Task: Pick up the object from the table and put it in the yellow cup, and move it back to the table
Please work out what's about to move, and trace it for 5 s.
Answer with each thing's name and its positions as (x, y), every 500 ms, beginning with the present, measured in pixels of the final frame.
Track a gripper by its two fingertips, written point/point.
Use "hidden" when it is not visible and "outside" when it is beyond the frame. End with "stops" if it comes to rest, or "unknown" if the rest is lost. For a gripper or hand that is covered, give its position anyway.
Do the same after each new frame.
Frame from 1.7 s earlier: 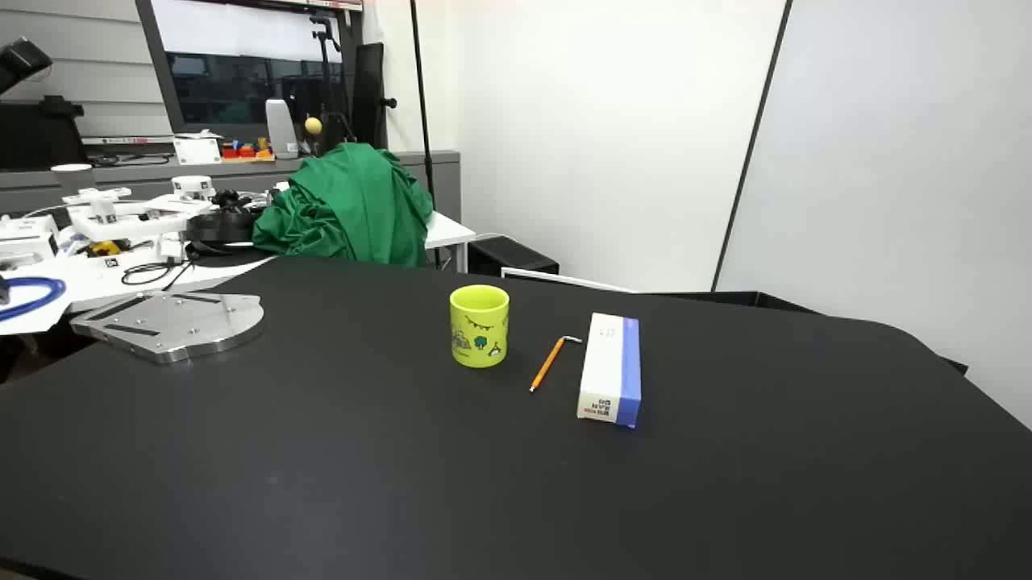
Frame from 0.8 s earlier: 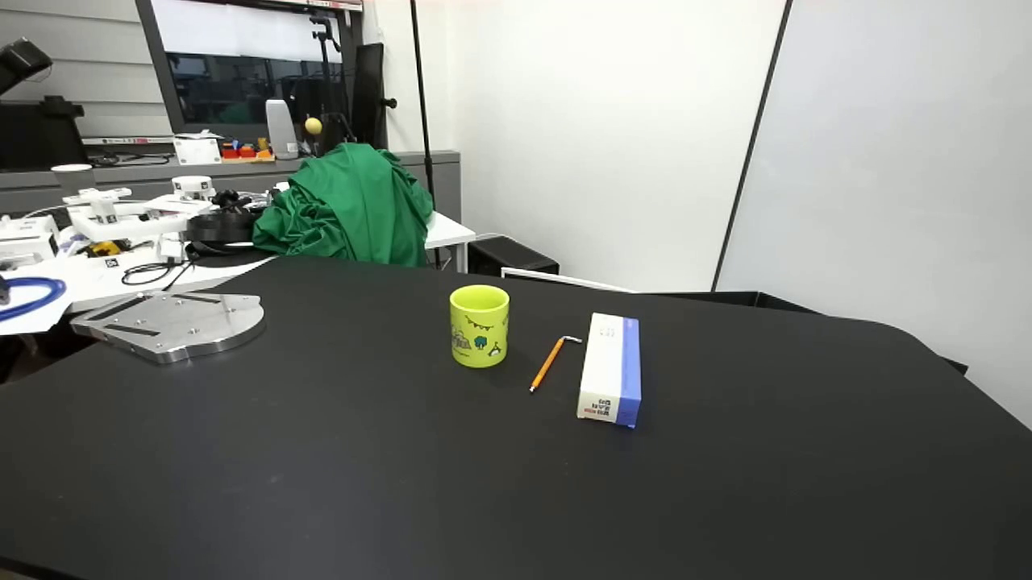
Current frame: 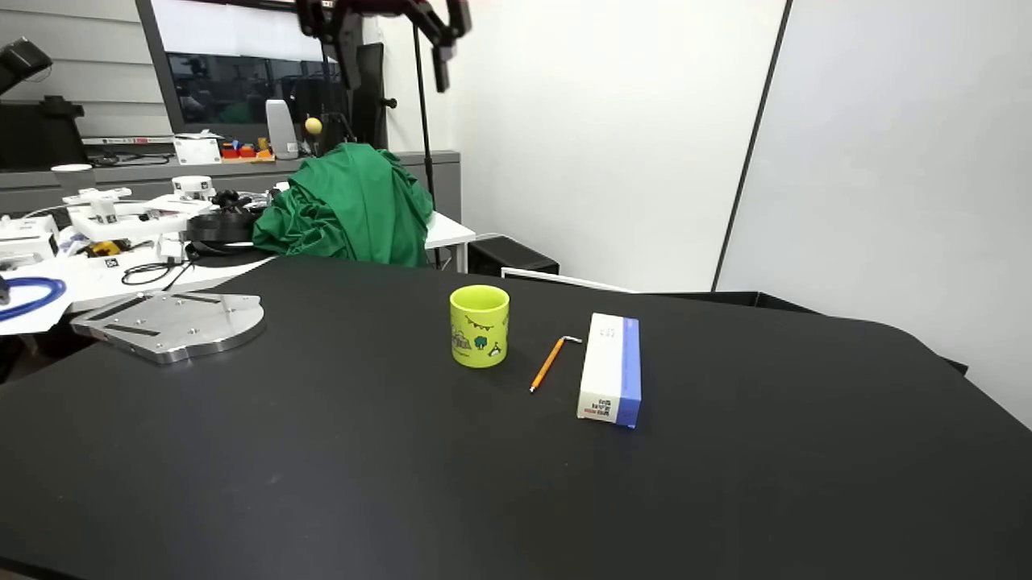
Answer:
gripper: (443, 89)/(361, 86) (548, 156)/(476, 154) (562, 168)/(492, 165) (576, 249)/(509, 245) (595, 317)/(532, 308) (595, 321)/(532, 313) (568, 348)/(507, 341) (573, 368)/(513, 358) (572, 379)/(515, 363) (567, 387)/(519, 372) (554, 386)/(535, 380)

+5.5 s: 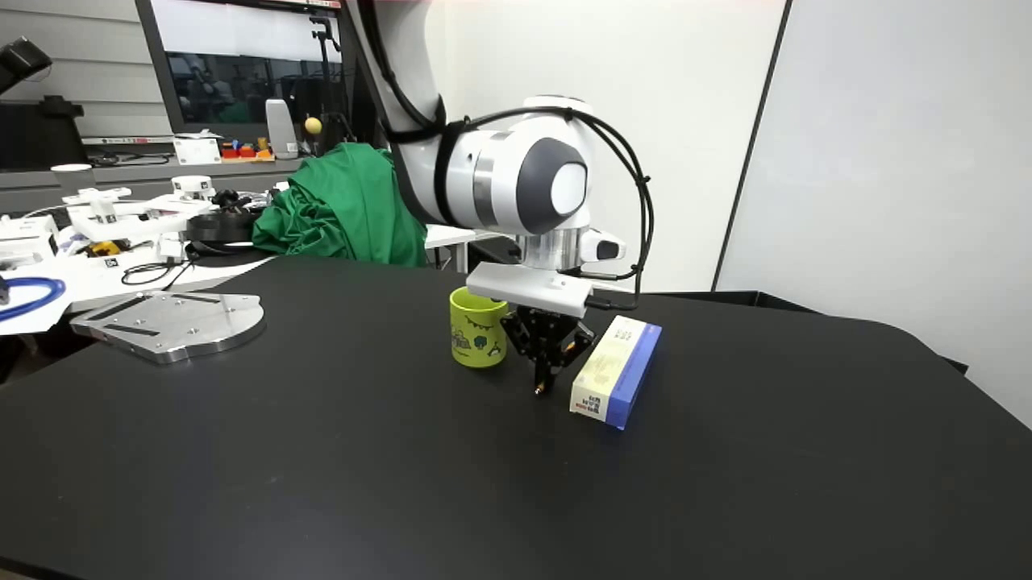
orange hex key: (558, 362) (547, 324) (539, 297) (518, 288) (500, 277) (486, 263) (471, 248) (467, 267) (466, 291) (469, 314) (469, 316)
gripper: (548, 384)/(542, 382) (529, 335)/(524, 333) (520, 297)/(514, 295) (487, 269)/(482, 267) (481, 271)/(477, 268) (470, 242)/(466, 240) (446, 223)/(443, 221) (438, 242)/(435, 239) (439, 267)/(436, 264) (445, 282)/(435, 270) (457, 289)/(435, 265)

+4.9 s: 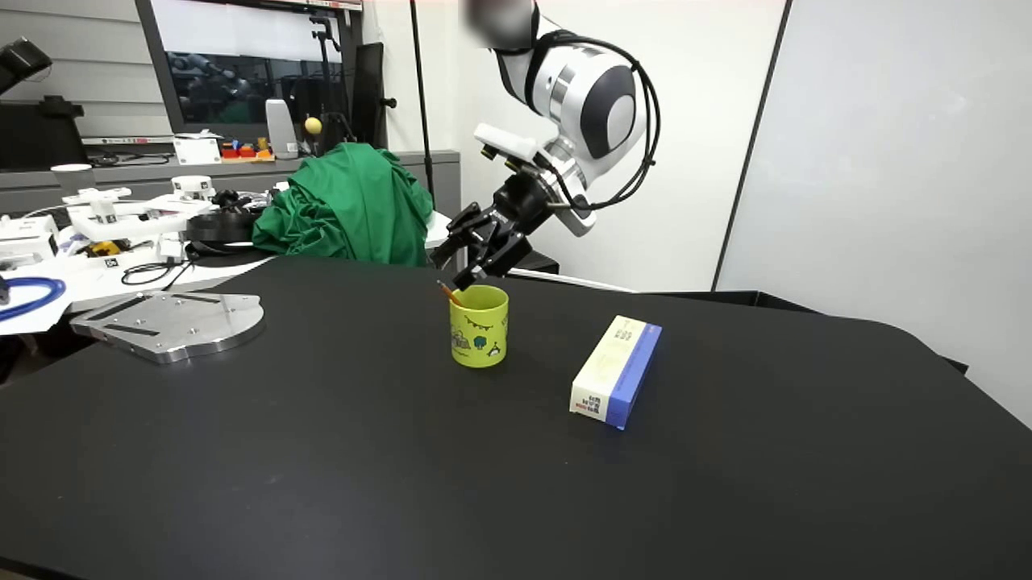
orange hex key: (469, 316) (469, 316) (469, 316) (469, 314) (461, 302) (446, 281) (431, 259) (452, 302) (455, 299) (454, 293) (452, 282)
gripper: (456, 288)/(435, 265) (454, 300)/(430, 273) (447, 307)/(431, 288) (441, 297)/(438, 294) (430, 274)/(427, 272) (411, 227)/(409, 225) (404, 238)/(400, 235) (427, 305)/(421, 303) stops

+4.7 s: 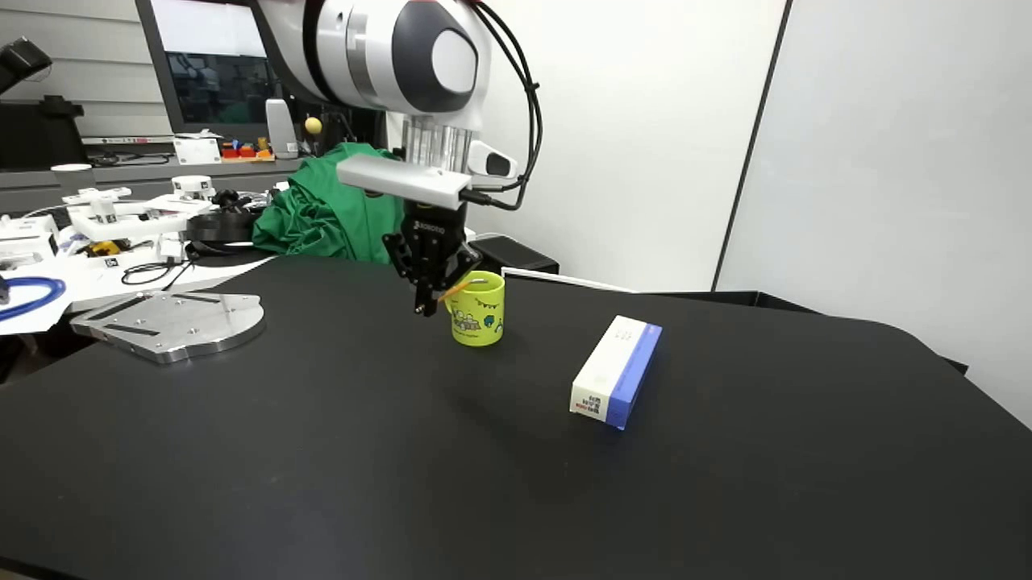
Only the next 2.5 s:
orange hex key: (453, 292) (449, 276) (414, 287) (405, 331) (395, 375) (387, 411)
gripper: (429, 313)/(423, 311) (427, 299)/(422, 297) (388, 317)/(382, 315) (365, 375)/(359, 373) (372, 432)/(366, 430) (386, 439)/(352, 425)

